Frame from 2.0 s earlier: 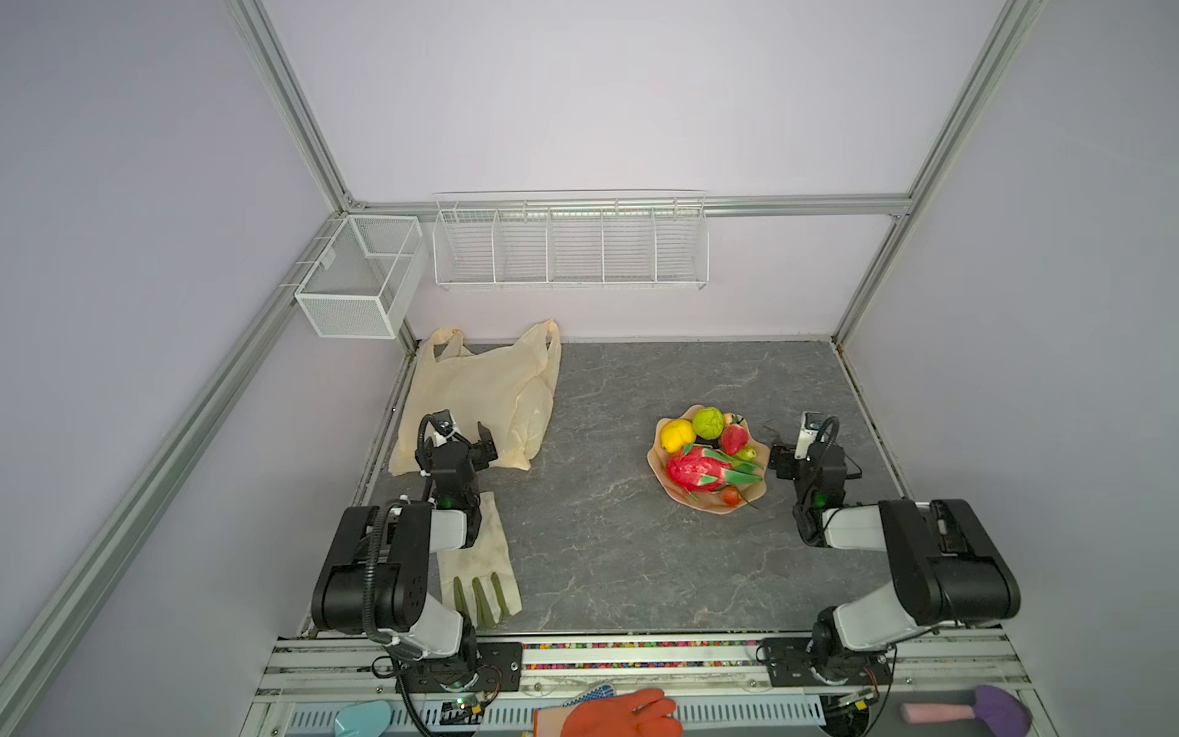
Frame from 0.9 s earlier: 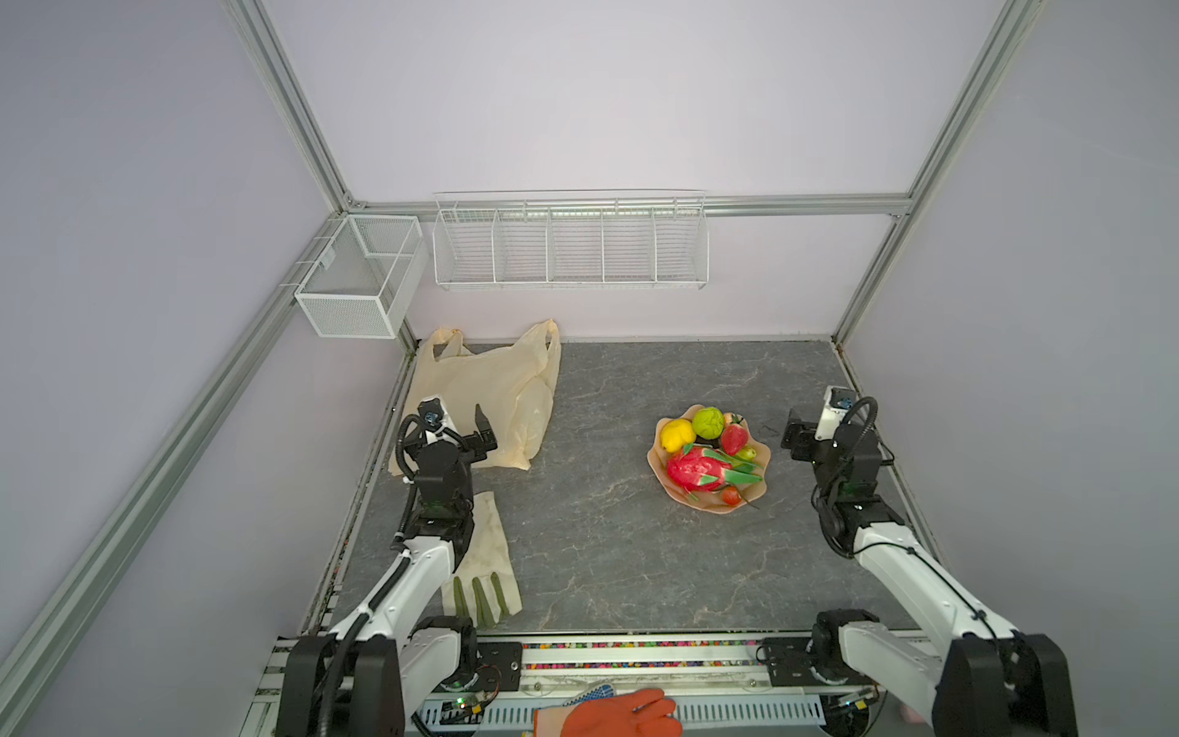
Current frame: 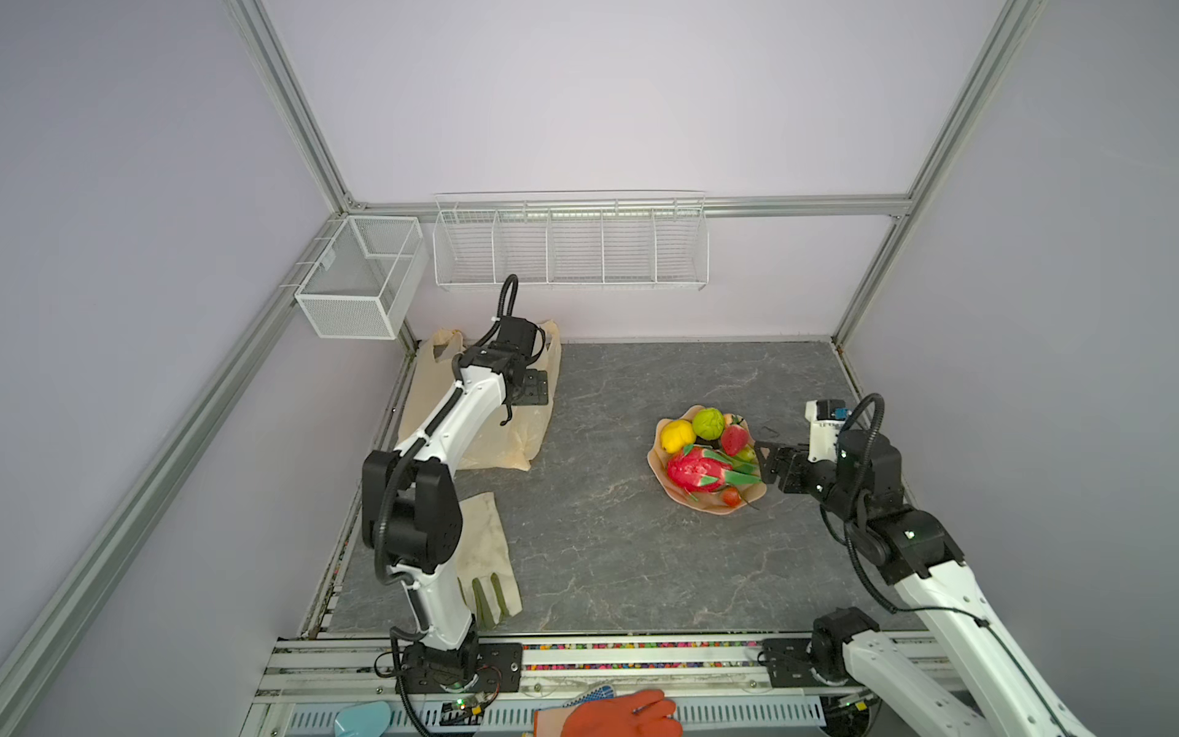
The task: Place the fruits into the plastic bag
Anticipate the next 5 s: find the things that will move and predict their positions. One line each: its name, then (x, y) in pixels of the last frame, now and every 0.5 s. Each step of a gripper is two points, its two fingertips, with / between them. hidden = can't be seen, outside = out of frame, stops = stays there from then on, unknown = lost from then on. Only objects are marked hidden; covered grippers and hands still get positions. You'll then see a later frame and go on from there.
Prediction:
beige plastic bag: (481, 402) (486, 406) (511, 429) (553, 454) (544, 462) (529, 474) (523, 488) (523, 492) stops
robot's left gripper: (491, 393)/(535, 393) (505, 403)/(529, 407) (547, 431)/(547, 431) (576, 463)/(576, 464) (540, 479)/(540, 479) (511, 490)/(513, 495) (484, 453)/(514, 481) (539, 399)/(582, 409) (569, 430)/(606, 436) (566, 455)/(589, 464) (556, 468)/(556, 468)
robot's right gripper: (756, 444)/(796, 447) (737, 438)/(775, 443) (718, 400)/(754, 410) (676, 375)/(707, 389) (658, 388)/(691, 395) (638, 426)/(659, 415) (625, 456)/(635, 439) (622, 501)/(633, 470) (652, 497)/(671, 457) (670, 507)/(691, 469) (680, 487)/(706, 459)

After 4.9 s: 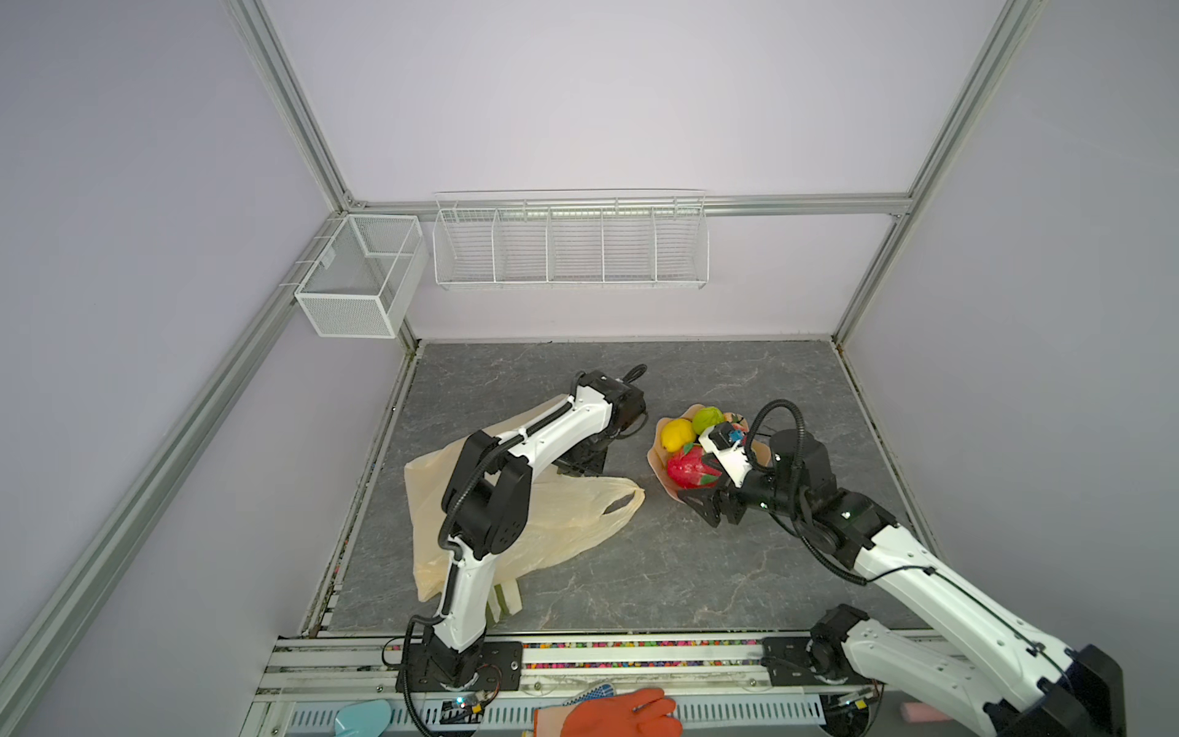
beige plastic bag: (518, 497) (531, 502) (534, 503) (536, 500) (536, 499) (538, 499) (543, 499) (548, 499) (549, 499) (539, 501) (534, 506)
red apple: (733, 437) hidden (733, 437) (733, 437) (733, 437) (733, 437) (737, 433) (699, 466) (648, 531) (610, 542) (582, 525)
robot's left gripper: (560, 473)/(560, 473) (562, 454)/(562, 455) (555, 456)/(555, 456) (555, 455)/(555, 455) (554, 463)/(554, 463) (535, 461)/(535, 461) (525, 453)/(525, 453) (530, 454)/(530, 454) (540, 462)/(540, 462) (544, 471)/(544, 471) (548, 481)/(548, 481)
robot's right gripper: (677, 494)/(701, 461) (691, 450)/(724, 436) (729, 447)/(770, 449) (725, 440)/(768, 449) (720, 433)/(755, 443) (722, 435)/(749, 443) (727, 429)/(747, 435) (712, 421)/(728, 425) (639, 535)/(650, 522) (601, 566)/(611, 550) (566, 549)/(577, 535)

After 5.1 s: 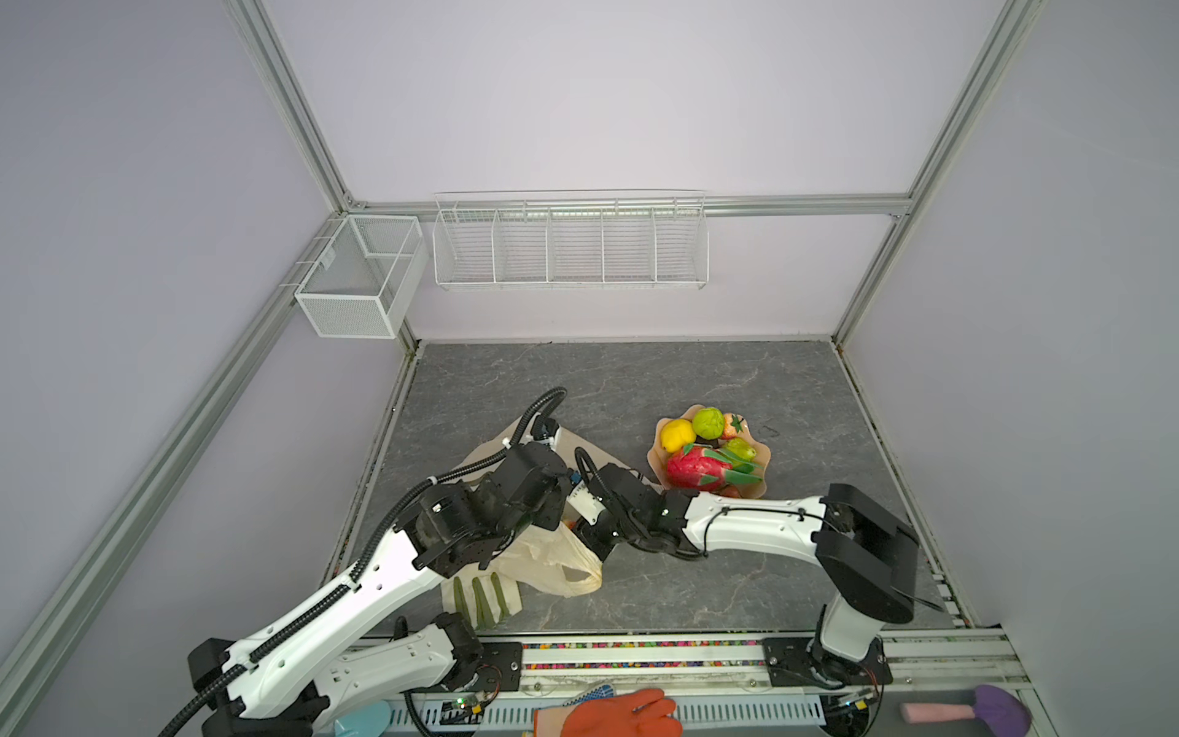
robot's right gripper: (561, 545)/(572, 532) (529, 527)/(541, 518) (500, 527)/(525, 521) (532, 508)/(561, 503) (597, 505)/(632, 490) (688, 444)/(730, 439) (715, 411)/(758, 414) (698, 410)/(738, 414) (695, 413)/(735, 418) (690, 416)/(730, 420) (685, 419)/(727, 422)

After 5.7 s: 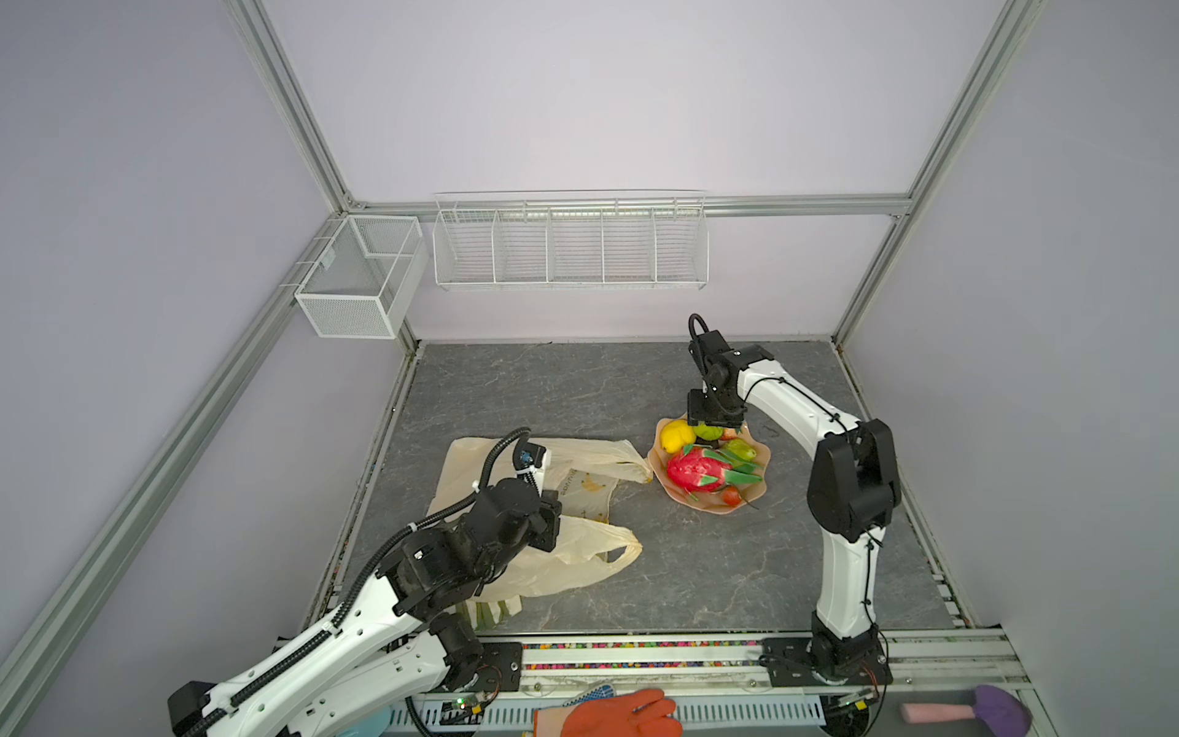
round green fruit: (707, 424) (709, 411) (692, 418) (649, 461) (612, 515) (608, 521) hidden hidden hidden hidden hidden
robot's right gripper: (694, 422)/(721, 424) (696, 416)/(723, 418) (687, 397)/(712, 401) (641, 465)/(662, 468) (603, 513)/(624, 513) (587, 535)/(607, 534) (564, 543)/(582, 542) (538, 531)/(555, 532) (520, 528)/(543, 534) (520, 540)/(544, 548) (538, 544)/(568, 545)

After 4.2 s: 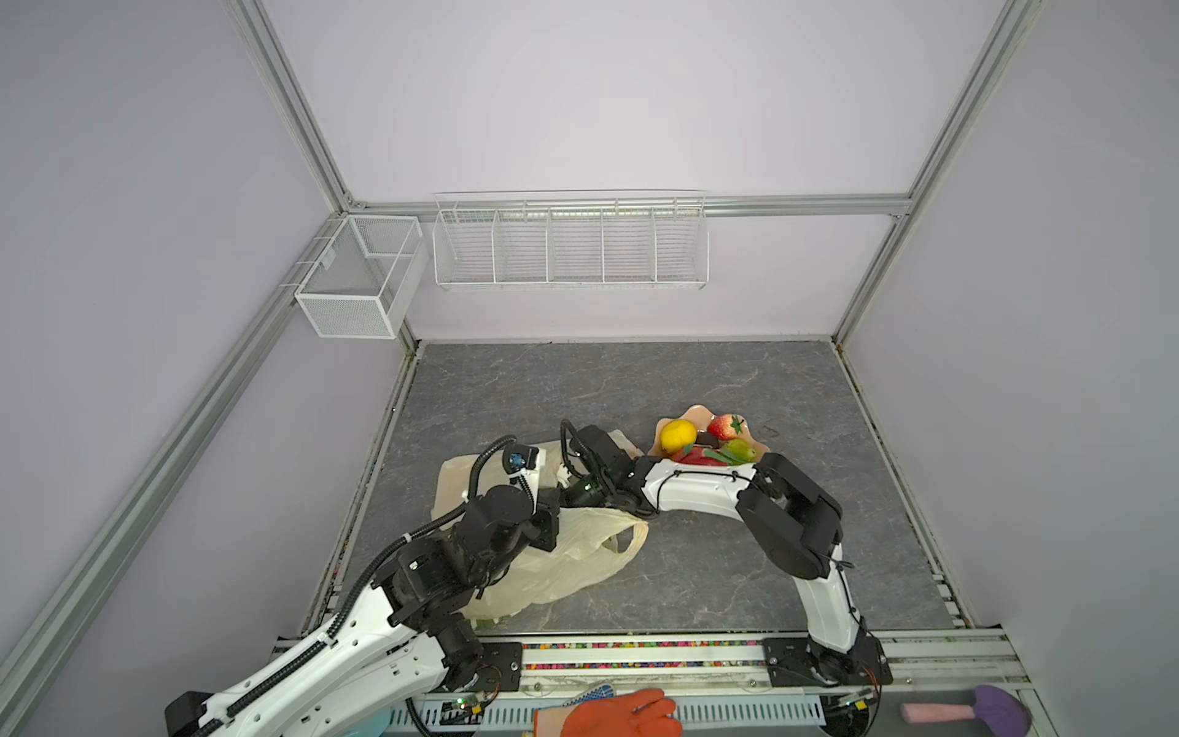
robot's right gripper: (515, 530)/(537, 537) (525, 540)/(550, 546) (551, 543)/(583, 539) (575, 519)/(609, 513) (626, 486)/(667, 482) (657, 454)/(702, 450) (665, 434)/(706, 426) (662, 433)/(700, 427) stops

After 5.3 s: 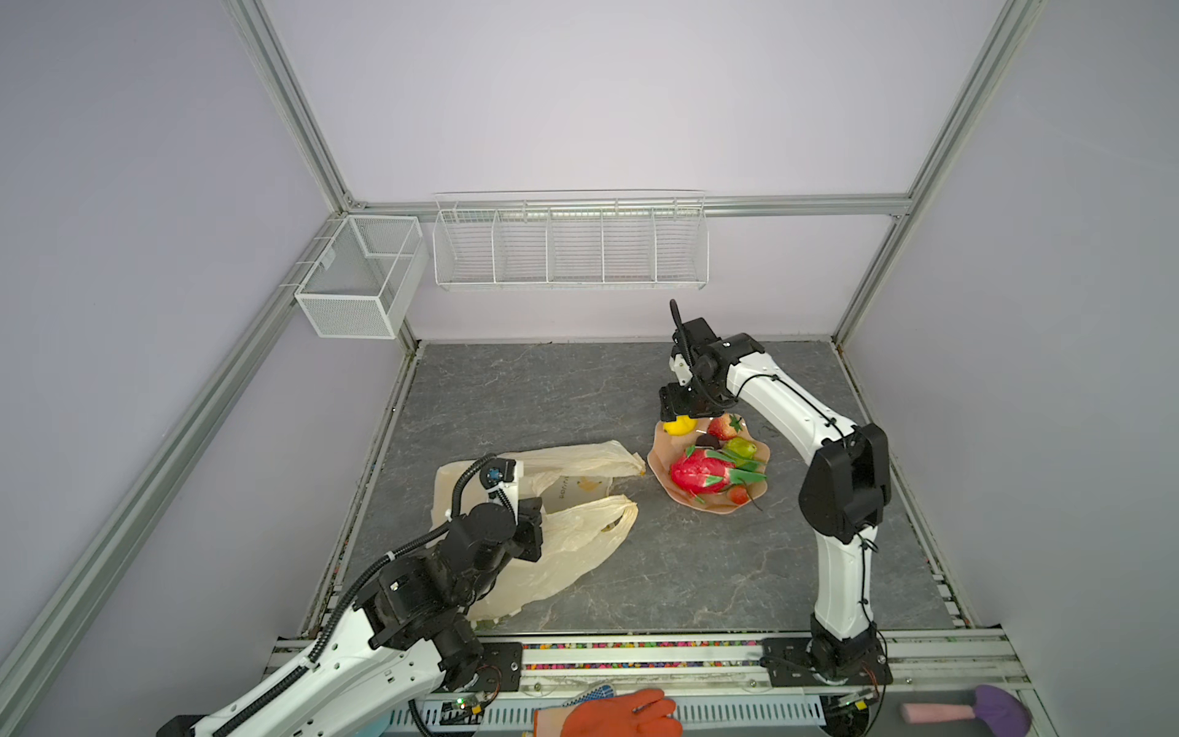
yellow lemon: (678, 420) (652, 439) (603, 490) (589, 520) (579, 548) hidden hidden hidden hidden hidden hidden
robot's left gripper: (539, 502)/(539, 502) (540, 502)/(540, 502) (540, 502)/(540, 502) (542, 501)/(542, 501) (541, 483)/(541, 483) (544, 477)/(544, 477) (543, 478)/(543, 478) (527, 485)/(527, 485) (517, 492)/(517, 492) stops
robot's right gripper: (664, 417)/(695, 414) (638, 429)/(666, 430) (590, 495)/(615, 497) (566, 523)/(589, 523) (560, 543)/(581, 543) (542, 541)/(563, 542) (511, 532)/(532, 539) (506, 546)/(533, 557) (532, 519)/(562, 529) (572, 498)/(607, 503) (619, 469)/(656, 474)

